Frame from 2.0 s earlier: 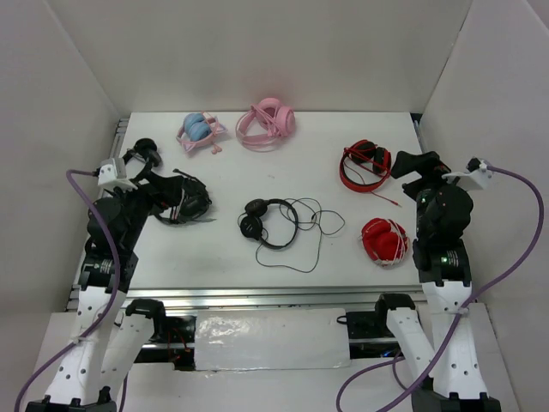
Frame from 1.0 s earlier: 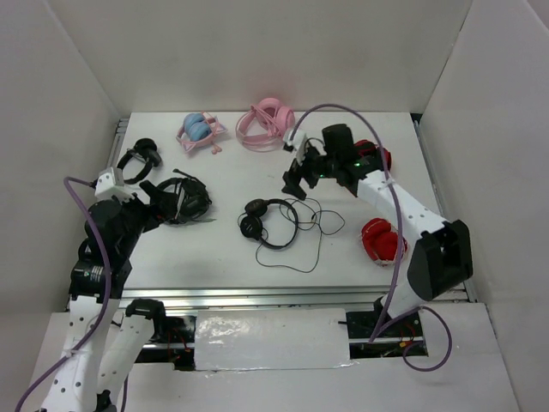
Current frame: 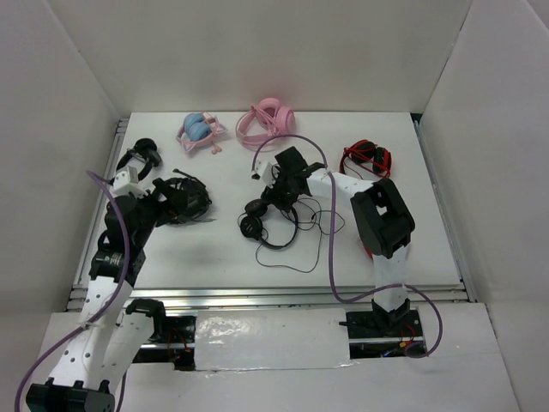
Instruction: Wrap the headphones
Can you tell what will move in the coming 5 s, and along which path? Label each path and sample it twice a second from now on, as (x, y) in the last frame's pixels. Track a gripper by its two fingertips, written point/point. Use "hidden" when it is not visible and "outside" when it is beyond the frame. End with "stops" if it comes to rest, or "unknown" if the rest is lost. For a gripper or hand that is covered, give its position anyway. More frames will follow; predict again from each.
black on-ear headphones with long cable: (269, 223) (264, 218) (254, 145) (267, 130) (262, 144) (268, 151) (269, 153) (269, 157) (251, 139) (216, 86) (185, 46)
robot's left gripper: (163, 202)/(187, 191) (170, 200)/(193, 190) (182, 194)/(204, 186) (228, 185)/(248, 185) (238, 166)/(262, 166) (235, 173)/(256, 169) (245, 169)/(248, 168) (233, 160)/(235, 160) (214, 142)/(216, 141) (172, 83)/(174, 81) (145, 55)/(148, 53)
robot's right gripper: (278, 209)/(286, 191) (280, 201)/(280, 200) (282, 131)/(284, 131) (284, 160)/(285, 162) (278, 174)/(279, 175) (283, 177)/(285, 179) (278, 178)/(279, 180) (262, 183)/(286, 187) (296, 191)/(324, 189) (258, 181)/(283, 176) (259, 156)/(263, 155)

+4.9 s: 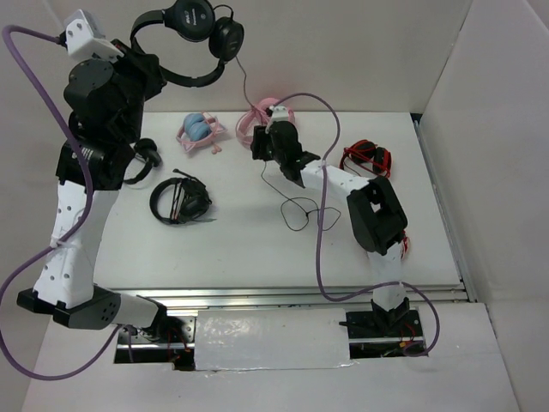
black on-ear headphones with long cable: (188, 43) (176, 58) (234, 133) (271, 201) (278, 240) (282, 223) (279, 188) (260, 125) (229, 96) (200, 106) (234, 172)
robot's left gripper: (150, 56)/(153, 55) (145, 81)/(147, 79) (201, 140)/(204, 140) (245, 191)/(246, 192) (255, 220)/(257, 221) (256, 226)/(257, 228) (250, 161)/(253, 162) (220, 109)/(222, 110) (178, 84)/(181, 83) (159, 114)/(161, 113) (213, 174)/(216, 174)
robot's right gripper: (250, 147)/(264, 145) (261, 188)/(261, 188) (273, 183)/(273, 183) (290, 145)/(290, 145) (315, 137)/(315, 137) (298, 158)/(298, 158) (261, 181)/(264, 176) (234, 214)/(238, 206) (248, 247)/(248, 247) (271, 225)/(271, 225) (289, 183)/(289, 183)

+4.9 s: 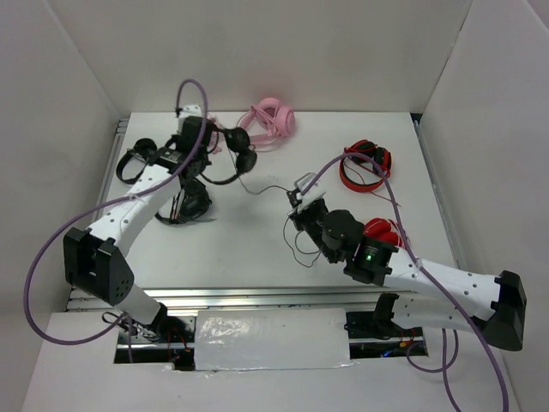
black on-ear headphones with long cable: (225, 154) (264, 229) (268, 238) (276, 216) (245, 178) (212, 139) (207, 147) (238, 207) (263, 243) (268, 249) (261, 185)
robot's left gripper: (193, 157)/(195, 157) (236, 215)/(238, 216) (245, 221)/(247, 223) (250, 185)/(251, 187) (217, 114)/(220, 115) (162, 98)/(164, 97) (169, 156)/(171, 155) (206, 205)/(208, 205) (242, 233)/(244, 234) (239, 229)/(241, 230) (227, 163)/(230, 164)
robot's right gripper: (288, 191)/(288, 191) (299, 159)/(299, 159) (296, 178)/(296, 178) (260, 203)/(265, 192) (246, 244)/(248, 238) (261, 254)/(261, 254) (289, 219)/(289, 219) (287, 172)/(287, 172) (280, 143)/(280, 143) (294, 162)/(294, 162) (259, 192)/(262, 188)

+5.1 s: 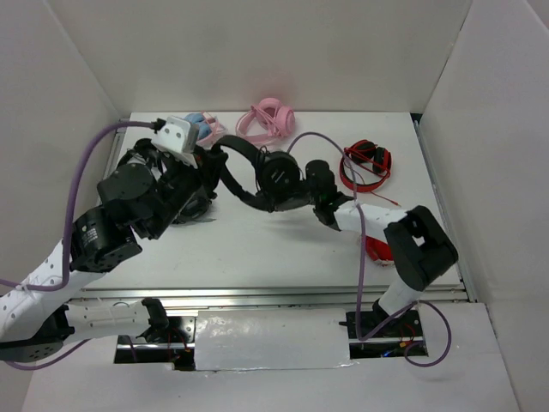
black on-ear headphones with long cable: (260, 173) (230, 102) (213, 132) (248, 202) (276, 249) (276, 217) (262, 174) (251, 174) (257, 186) (274, 205) (285, 212)
robot's left gripper: (224, 152)/(227, 152) (180, 90)/(183, 90) (164, 124)/(166, 123) (215, 197)/(217, 197) (252, 237)/(254, 238) (254, 216)/(255, 217) (230, 164)/(231, 164) (213, 169)/(215, 168) (229, 189)/(231, 189) (246, 207)/(248, 207) (257, 214)/(259, 214)
robot's right gripper: (253, 199)/(255, 194) (244, 245)/(244, 245) (271, 242)/(271, 242) (289, 184)/(289, 184) (303, 142)/(303, 142) (300, 190)/(300, 190) (283, 219)/(283, 219) (263, 217)/(263, 217) (249, 217)/(249, 217) (274, 219)/(274, 219) (281, 222)/(285, 223)

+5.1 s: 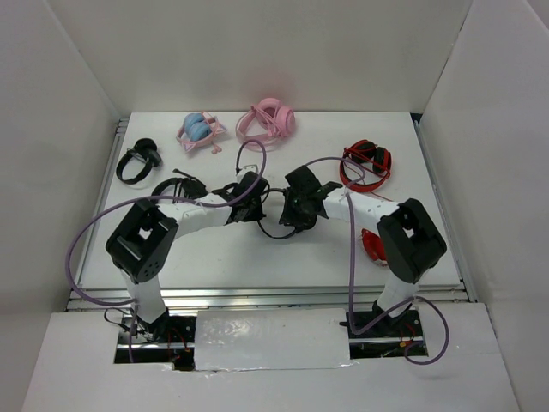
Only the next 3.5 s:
robot's left gripper: (257, 215)/(259, 215) (261, 215)/(262, 215) (261, 215)/(263, 214) (258, 215)/(265, 214) (249, 211)/(268, 209) (236, 195)/(262, 193) (153, 205)/(178, 188) (141, 218)/(164, 197)
robot's right gripper: (281, 222)/(286, 223) (275, 214)/(291, 219) (272, 208)/(291, 214) (269, 208)/(289, 214) (267, 208)/(291, 214) (261, 193)/(284, 196) (323, 175)/(347, 184) (372, 193)/(398, 209)

